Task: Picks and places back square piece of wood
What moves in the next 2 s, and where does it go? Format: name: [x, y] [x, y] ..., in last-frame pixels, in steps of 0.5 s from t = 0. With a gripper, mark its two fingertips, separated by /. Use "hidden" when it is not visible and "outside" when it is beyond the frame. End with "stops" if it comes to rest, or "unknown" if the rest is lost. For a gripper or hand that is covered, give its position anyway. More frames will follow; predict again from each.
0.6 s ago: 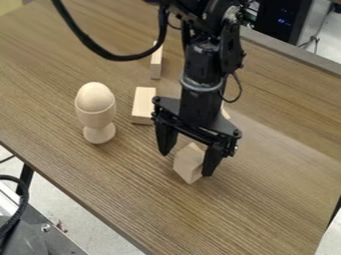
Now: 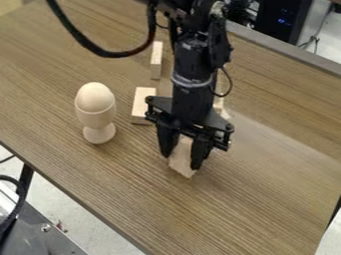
wooden cube: [184, 158] [182, 148] [180, 145] [166, 149] [153, 154]
black robot gripper: [166, 156]/[194, 168] [164, 147]/[192, 159] [160, 144]/[190, 156] [144, 146]/[181, 156] [128, 147]/[171, 157]

